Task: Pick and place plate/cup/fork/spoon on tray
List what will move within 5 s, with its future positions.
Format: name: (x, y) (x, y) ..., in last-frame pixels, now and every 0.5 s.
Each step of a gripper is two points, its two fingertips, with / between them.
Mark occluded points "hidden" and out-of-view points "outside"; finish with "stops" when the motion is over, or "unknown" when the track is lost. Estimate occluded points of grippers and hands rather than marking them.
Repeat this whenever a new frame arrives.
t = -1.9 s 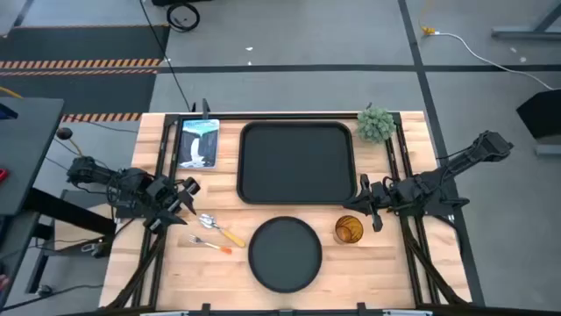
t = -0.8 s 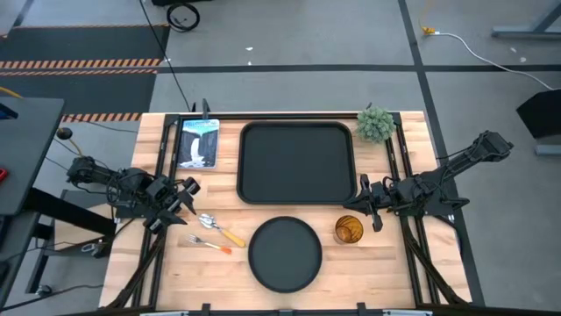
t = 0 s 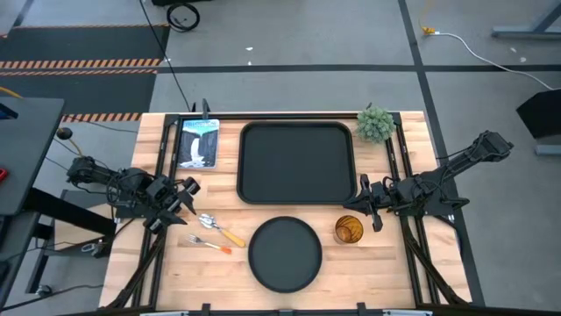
amber glass cup: (348, 230) (348, 230) (348, 230) (348, 230) (348, 230) (348, 230) (348, 230) (348, 230) (344, 221) (340, 212) (336, 203)
robot's right gripper: (343, 206)/(343, 205) (343, 206)/(343, 205) (343, 206)/(343, 205) (343, 205)/(343, 204) (350, 202)/(350, 201) (350, 221)/(350, 221) (351, 225)/(351, 224) (355, 222)/(353, 214) (351, 223)/(351, 212) (350, 219)/(350, 216) (337, 192)/(337, 192)

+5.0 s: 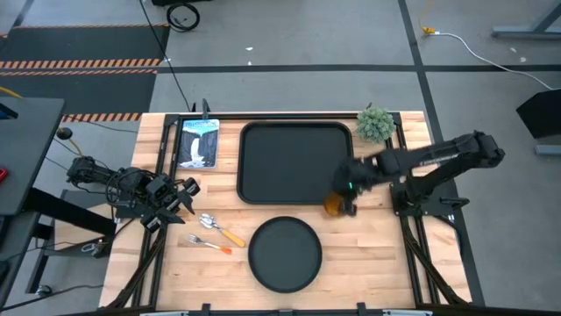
amber glass cup: (336, 203) (331, 146) (336, 133) stops
round black plate: (285, 255) (285, 255) (285, 255) (285, 255) (285, 255) (285, 255) (285, 255) (285, 255) (285, 255) (286, 254) (290, 232)
robot's left gripper: (194, 214)/(185, 222) (194, 214)/(185, 222) (194, 214)/(185, 222) (194, 214)/(185, 222) (194, 214)/(185, 222) (196, 212)/(187, 220) (198, 213)/(190, 221) (202, 204)/(197, 214) (206, 187)/(205, 198) stops
robot's right gripper: (337, 192)/(337, 192) (338, 137)/(338, 136) (343, 123)/(343, 123) (345, 122)/(346, 121) (343, 121)/(350, 115) (337, 124)/(344, 116) (317, 172)/(324, 164) (310, 218)/(318, 212) (311, 236)/(319, 231) (316, 237)/(320, 235) (317, 219)/(318, 219)

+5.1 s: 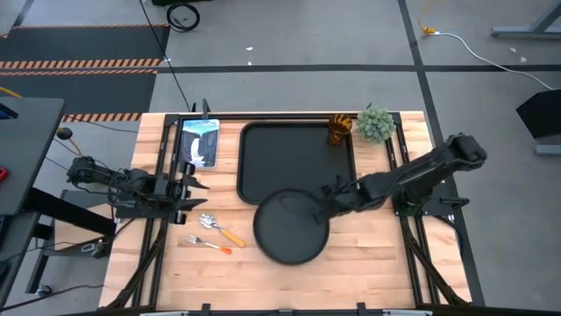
round black plate: (291, 226) (317, 180) (319, 173) stops
spoon with yellow handle: (222, 230) (222, 230) (222, 230) (222, 230) (222, 230) (222, 230) hidden hidden hidden (216, 243) (216, 243)
fork with orange handle: (210, 244) (210, 244) (210, 244) (210, 244) (210, 244) (210, 244) (210, 244) hidden (210, 244) (204, 252) (201, 254)
robot's left gripper: (209, 189)/(207, 200) (210, 189)/(208, 200) (209, 189)/(208, 200) (217, 185)/(216, 194) (222, 190)/(223, 195) (218, 202)/(224, 205) (222, 221)/(230, 222) (220, 232)/(228, 232) (231, 230)/(239, 232) (226, 242)/(234, 246) (218, 250)/(226, 253)
robot's right gripper: (322, 209)/(322, 209) (351, 174)/(352, 174) (350, 170)/(353, 170) (350, 165)/(356, 164) (341, 130)/(347, 127) (320, 155)/(323, 149) (318, 185)/(319, 178) (321, 199)/(321, 192) (323, 205)/(323, 198) stops

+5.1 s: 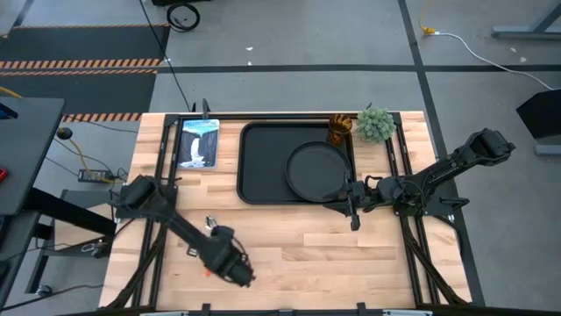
robot's left gripper: (213, 252)/(221, 255) (211, 250)/(216, 252) (210, 241)/(214, 242) (205, 245)/(213, 246) (210, 242)/(219, 243) (214, 244)/(218, 244) (217, 243)/(218, 244) (218, 241)/(219, 241) (214, 239)/(223, 241) (215, 242)/(221, 244) (219, 242)/(221, 243)

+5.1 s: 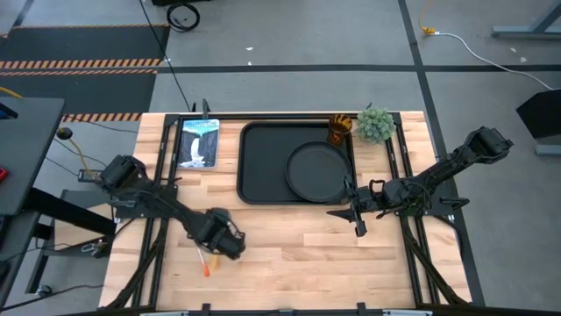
spoon with yellow handle: (218, 241) (247, 201) (273, 164) (268, 165) (268, 167) stops
robot's left gripper: (221, 238)/(223, 239) (248, 196)/(250, 197) (272, 161)/(274, 161) (268, 164)/(272, 164) (260, 165)/(267, 167) (261, 176)/(267, 178) (264, 183)/(270, 185) (267, 186)/(273, 188) (266, 196)/(272, 199) (247, 244)/(253, 246) (204, 264)/(212, 265)

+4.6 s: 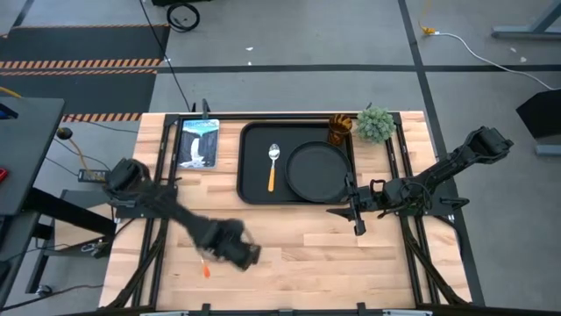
fork with orange handle: (201, 254) hidden hidden (205, 250) (206, 249) (216, 237) (236, 200) (254, 174) (260, 164) stops
robot's left gripper: (238, 253)/(245, 255) (202, 263)/(210, 263) (200, 258)/(208, 258) (205, 259)/(205, 259) (207, 256)/(207, 256) (217, 244)/(218, 244) (236, 205)/(237, 205) (262, 169)/(263, 169) (258, 167)/(260, 168) (259, 168)/(264, 170) (264, 176)/(268, 180)
robot's right gripper: (327, 211)/(325, 203) (327, 211)/(325, 203) (327, 212)/(326, 204) (327, 211)/(326, 203) (327, 211)/(326, 203) (327, 211)/(326, 203) (327, 211)/(326, 203) (327, 211)/(326, 203) (327, 211)/(326, 203) (329, 210)/(327, 202) (333, 189)/(333, 187)

